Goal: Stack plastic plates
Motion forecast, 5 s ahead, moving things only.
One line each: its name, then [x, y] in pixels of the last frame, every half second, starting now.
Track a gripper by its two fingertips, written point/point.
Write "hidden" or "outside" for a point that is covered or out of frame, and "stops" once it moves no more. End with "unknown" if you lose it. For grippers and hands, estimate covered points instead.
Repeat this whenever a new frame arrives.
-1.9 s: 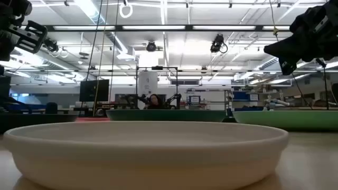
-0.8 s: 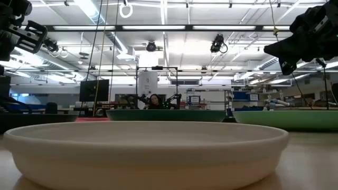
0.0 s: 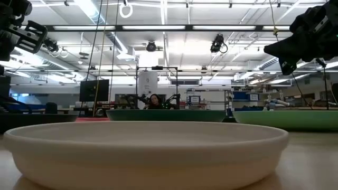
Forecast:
dark green plate: [166, 118] [166, 118] [166, 118] [166, 118] [166, 118] [167, 118] [169, 118] [191, 109] [245, 88] [282, 88] [292, 112]
robot's right gripper: [263, 51]/[262, 52] [263, 51]/[262, 52] [260, 53]/[260, 54] [264, 37]/[263, 39] [237, 7]/[234, 11] [225, 96]/[211, 93] [223, 134]/[209, 128] [216, 125]/[211, 123] [239, 83]/[239, 83] [293, 87]/[293, 86] [294, 101]/[292, 100]

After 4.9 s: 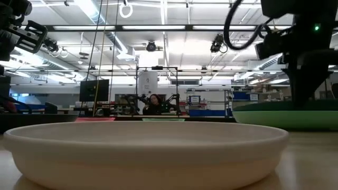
dark green plate: [292, 112] [293, 114] [292, 90] [291, 58] [309, 69] [333, 91] [337, 99] [337, 103] [337, 98] [252, 33] [197, 67]
light green plate: [295, 120] [295, 120] [293, 95] [291, 63] [309, 75] [333, 97] [337, 106] [337, 110] [337, 105] [252, 37] [197, 71]
medium green plate: hidden hidden hidden hidden hidden [337, 121] [337, 121] [337, 121] [337, 116] [252, 44] [197, 78]
robot's right gripper: [296, 106]/[295, 105] [292, 109]/[288, 103] [294, 125]/[292, 121] [302, 59]/[300, 59] outside outside outside outside outside [308, 37]/[299, 36] [188, 92]/[185, 90]

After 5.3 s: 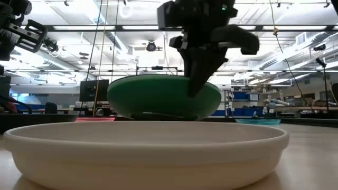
dark green plate: [164, 88] [160, 108] stops
light green plate: [164, 92] [160, 111] stops
medium green plate: [164, 99] [160, 118] stops
robot's left gripper: outside outside outside outside outside outside [95, 24]/[94, 22] outside outside outside outside
robot's right gripper: [190, 94]/[187, 93] [206, 96]/[191, 88] [337, 79]/[251, 64] [261, 44]/[219, 42] outside outside outside outside/[197, 2] [189, 18]/[191, 19] [176, 29]/[179, 27] outside

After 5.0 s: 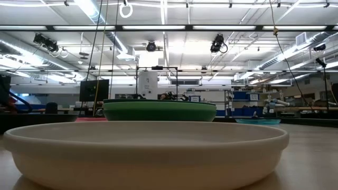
dark grey plate: hidden hidden hidden hidden hidden [3, 73] [21, 83] [29, 91] [22, 95] [31, 108] [25, 115]
robot's left gripper: outside outside outside outside outside outside [32, 73]/[33, 73] [36, 77]/[36, 77] [43, 90]/[43, 89] [49, 96]/[47, 95] [45, 96]/[40, 92]

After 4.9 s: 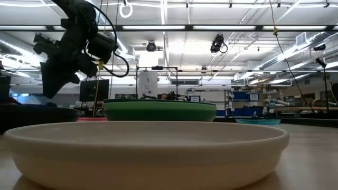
black plate: [24, 124] [24, 124] [24, 124] [24, 124] [26, 124] [39, 119] [94, 99] [150, 78] [160, 82] [160, 93] [159, 103]
dark grey plate: [25, 115] [25, 115] [25, 115] [25, 115] [27, 116] [40, 113] [94, 94] [148, 75] [159, 79] [159, 90] [159, 100]
robot's left gripper: [47, 96]/[44, 94] [36, 78]/[31, 73] [10, 69]/outside outside outside outside [69, 40]/[68, 40] [152, 59]/[152, 59] [151, 96]/[151, 97] [132, 39]/[132, 33] [115, 2]/outside
robot's right gripper: outside outside outside outside outside outside outside outside outside outside/[235, 2] [270, 68]/[212, 72]

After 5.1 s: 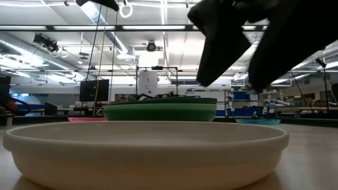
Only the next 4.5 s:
beige plate: [146, 157] [146, 157] [146, 157] [146, 157] [146, 157] [146, 157] [145, 98] [144, 39] [148, 47] [154, 88]
robot's left gripper: [118, 10]/[121, 1] [151, 67]/[154, 64] [177, 108]/[182, 108] [187, 90]/[194, 86] [166, 5]/outside outside outside outside outside outside
robot's right gripper: [245, 80]/[201, 80] outside outside outside outside [317, 90]/[241, 88] [295, 161]/[256, 148] [236, 63]/[234, 63] [158, 42]/[158, 42] [159, 89]/[159, 89]

